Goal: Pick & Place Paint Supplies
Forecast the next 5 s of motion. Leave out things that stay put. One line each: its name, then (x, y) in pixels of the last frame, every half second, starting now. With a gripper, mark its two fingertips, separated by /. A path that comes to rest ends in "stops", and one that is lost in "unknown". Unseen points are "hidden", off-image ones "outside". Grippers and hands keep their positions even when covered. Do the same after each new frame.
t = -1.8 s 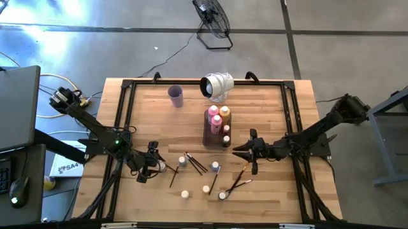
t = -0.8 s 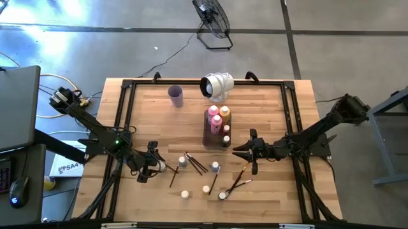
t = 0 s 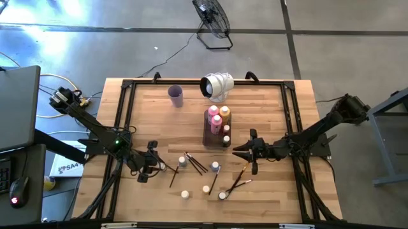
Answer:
small dark paint bottle with white cap: (163, 167) (163, 166) (164, 158) (177, 142) (195, 131) (207, 130) stops
robot's left gripper: (165, 163)/(163, 169) (165, 162)/(164, 167) (166, 155)/(166, 161) (175, 131)/(177, 137) (199, 122)/(201, 128) (210, 124)/(212, 129) stops
robot's right gripper: (232, 153)/(232, 150) (232, 153)/(232, 150) (232, 153)/(232, 150) (233, 155)/(233, 152) (238, 166)/(237, 163) (241, 171)/(240, 168) stops

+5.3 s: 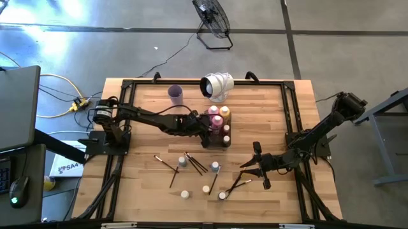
robot's left gripper: (209, 125)/(212, 131) (211, 120)/(215, 130) (208, 121)/(212, 130) (201, 121)/(204, 131) (187, 144)/(184, 156) (180, 151)/(175, 163) (180, 142)/(179, 153) (181, 139)/(180, 151) (181, 138)/(180, 150) (179, 148)/(176, 160) (180, 153)/(177, 164)

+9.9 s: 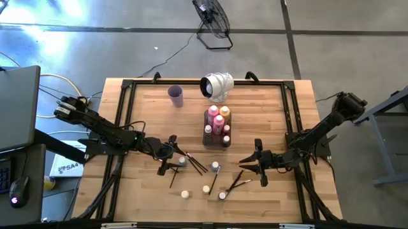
small grey-green paint bottle with white cap: (182, 162) (182, 162) (182, 162) (182, 162) (182, 162) (182, 162) (182, 162) (182, 162) (182, 162) (185, 158) (189, 153)
robot's left gripper: (186, 156)/(182, 167) (186, 156)/(182, 167) (186, 156)/(182, 167) (186, 156)/(182, 167) (186, 157)/(182, 167) (186, 157)/(183, 167) (186, 156)/(183, 167) (185, 158)/(183, 165) (185, 159)/(183, 164) (186, 155)/(185, 161) (192, 148)/(192, 154)

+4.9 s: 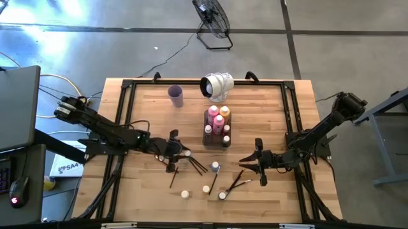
small grey-green paint bottle with white cap: (187, 155) (195, 142) (203, 133) (210, 134) stops
robot's left gripper: (190, 150)/(190, 156) (199, 136)/(199, 142) (205, 126)/(205, 131) (212, 128)/(213, 133) (214, 126)/(215, 131) stops
robot's right gripper: (239, 165)/(239, 162) (246, 168)/(245, 165) (252, 172)/(251, 169) stops

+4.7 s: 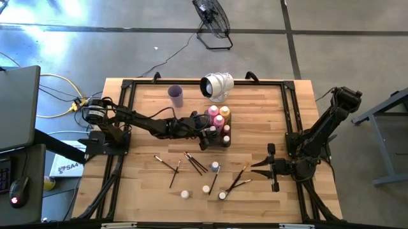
small grey-green paint bottle with white cap: (212, 132) (213, 132) (213, 133) (214, 135) (217, 134) (217, 135) stops
robot's left gripper: (214, 126)/(216, 131) (216, 127)/(217, 132) (215, 128)/(217, 132) (216, 129)/(218, 134) (219, 128)/(221, 133) (219, 129)/(221, 134) (219, 131)/(221, 136) stops

